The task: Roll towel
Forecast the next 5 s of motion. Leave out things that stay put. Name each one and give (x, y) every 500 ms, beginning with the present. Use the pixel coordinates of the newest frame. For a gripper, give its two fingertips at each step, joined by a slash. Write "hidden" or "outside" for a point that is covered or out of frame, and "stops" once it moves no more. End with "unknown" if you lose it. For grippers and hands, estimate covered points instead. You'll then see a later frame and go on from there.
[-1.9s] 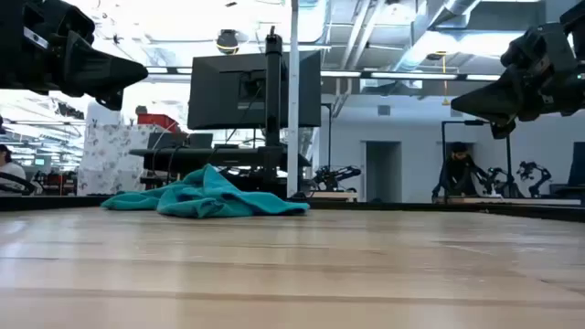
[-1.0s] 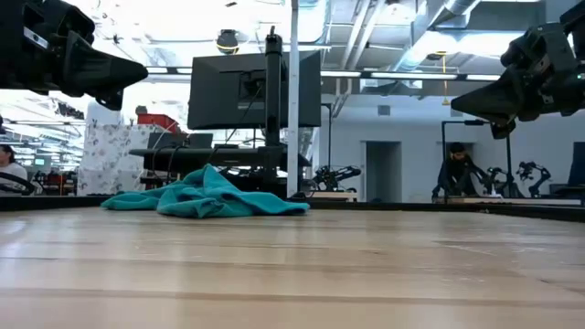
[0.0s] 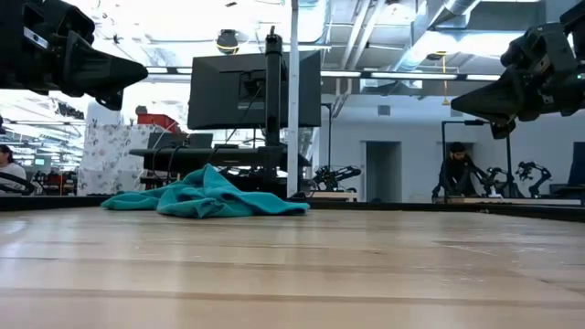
robot's left gripper: (145, 76)/(142, 74) (145, 76)/(142, 74) (149, 62)/(146, 60) (181, 51)/(181, 48) (182, 157)/(185, 155) (205, 205)/(209, 204) (173, 221)/(178, 217) (141, 224)/(145, 220) (136, 209)/(139, 205) (174, 199)/(178, 196) (168, 251)/(172, 248)
robot's right gripper: (451, 106)/(451, 106) (451, 106)/(451, 106) (451, 106)/(451, 106) (451, 106)/(451, 106) (449, 91)/(449, 91) (455, 105)/(455, 105) (474, 83)/(474, 83) (397, 38)/(397, 38) (271, 163)/(271, 163) (260, 211)/(260, 211) (268, 212)/(268, 212)

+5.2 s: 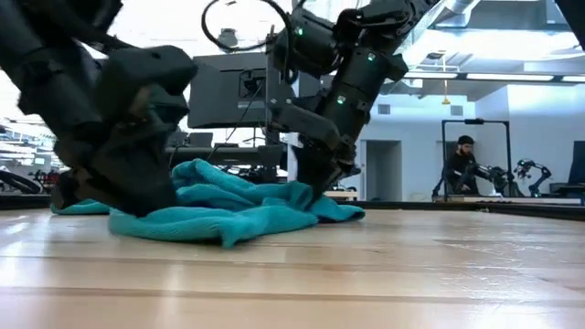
teal towel: (212, 208) (218, 210) (218, 210) (218, 210) (215, 211) (210, 214) (210, 214) (210, 215) (207, 218) stops
robot's left gripper: (145, 260)/(149, 258) (112, 266)/(116, 264) (144, 237)/(148, 234) (157, 230)/(161, 226) (131, 228)/(134, 224) (128, 230)/(132, 225) (139, 228)/(143, 224) (137, 228)/(142, 223) (136, 225)/(140, 220) (162, 124)/(165, 119) (177, 185)/(180, 184)
robot's right gripper: (297, 210)/(297, 210) (359, 206)/(359, 206) (288, 111)/(288, 111) (275, 193)/(275, 193) (269, 184)/(269, 184) (280, 149)/(280, 149) (252, 157)/(252, 157) (263, 185)/(263, 185) (288, 160)/(288, 160) (250, 152)/(250, 152) (240, 194)/(240, 194)

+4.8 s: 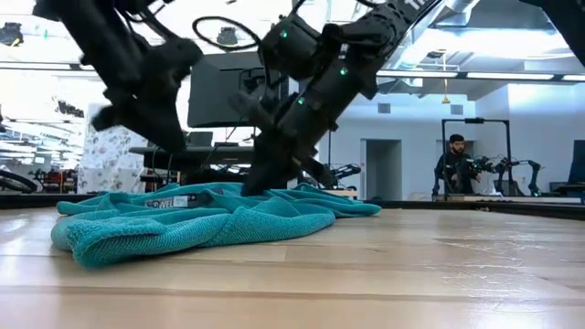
teal towel: (207, 219) (210, 220) (256, 224) (283, 226) (279, 226) (303, 228) (329, 226) (329, 226) (329, 228) (310, 234) (279, 241)
robot's left gripper: (180, 153)/(184, 151) (162, 221)/(165, 222) (157, 220)/(160, 221) (160, 213)/(162, 214) (162, 213)/(165, 214) (161, 213)/(163, 214) (168, 206)/(170, 207) (234, 122)/(237, 116) (260, 226)/(267, 222) (179, 241)/(186, 235) outside
robot's right gripper: (244, 191)/(244, 191) (254, 208)/(255, 208) (400, 233)/(400, 233) (487, 175)/(487, 175) (313, 204)/(313, 204) (477, 241)/(477, 241) outside (415, 172)/(415, 172) (413, 220)/(413, 220) (426, 232)/(426, 232) (423, 233)/(423, 233)

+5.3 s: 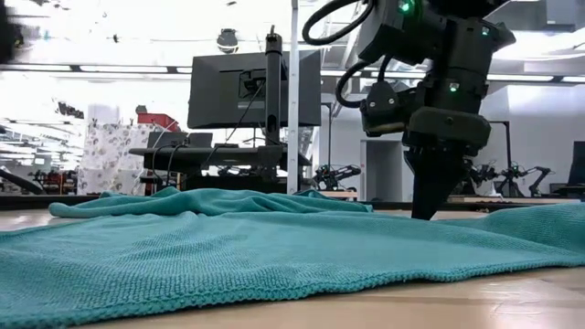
teal towel: (261, 245) (261, 245) (261, 245) (261, 244) (265, 247) (280, 260) (283, 261) (287, 261) (292, 261) stops
robot's left gripper: (40, 63)/(47, 48) (180, 128)/(185, 127) (208, 182)/(211, 180) (218, 209)/(221, 209) (235, 182)/(237, 182) (233, 151)/(235, 150) (192, 186)/(194, 186) (184, 196)/(186, 197) (171, 183)/(172, 184) (217, 84)/(219, 81) outside
robot's right gripper: (425, 227)/(425, 227) (357, 157)/(357, 157) (359, 215)/(359, 215) (369, 211)/(369, 211) (451, 278)/(451, 278) (492, 253)/(492, 253) (369, 175)/(369, 175) (461, 269)/(461, 269) (546, 276)/(546, 276) (429, 110)/(429, 110) (445, 92)/(445, 92)

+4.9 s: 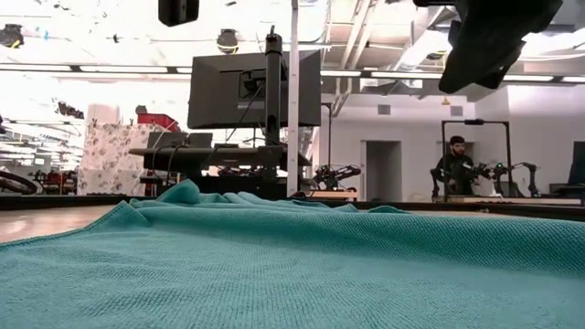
robot's left gripper: outside outside (148, 151)/(150, 147) (155, 168)/(156, 166) (164, 167)/(166, 164) (189, 142)/(192, 140) (168, 182)/(171, 182) (149, 217)/(151, 218) (120, 208)/(122, 209) (166, 142)/(169, 142) (175, 130)/(177, 128)
robot's right gripper: (448, 88)/(448, 88) (418, 105)/(418, 105) (333, 189)/(333, 189) (300, 200)/(300, 200) (321, 198)/(321, 198) (329, 170)/(329, 170) (351, 207)/(351, 207) (380, 229)/(380, 229) (439, 245)/(439, 245) (334, 147)/(334, 147) (267, 171)/(267, 171)

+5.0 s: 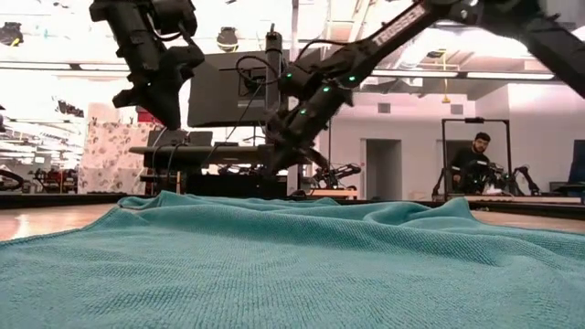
robot's left gripper: (175, 130)/(177, 128) (171, 129)/(174, 127) (171, 129)/(173, 128) (198, 133)/(201, 131) (228, 193)/(230, 193) (241, 205)/(244, 204) (244, 156)/(245, 155) (188, 139)/(189, 137) (209, 109)/(209, 105) (235, 45)/(232, 7) (143, 165)/(143, 132)
robot's right gripper: (267, 171)/(267, 171) (251, 173)/(251, 173) (273, 167)/(273, 167) (298, 163)/(298, 163) (308, 124)/(308, 124) (308, 94)/(308, 94) (320, 94)/(320, 94) (317, 78)/(317, 78) outside outside outside

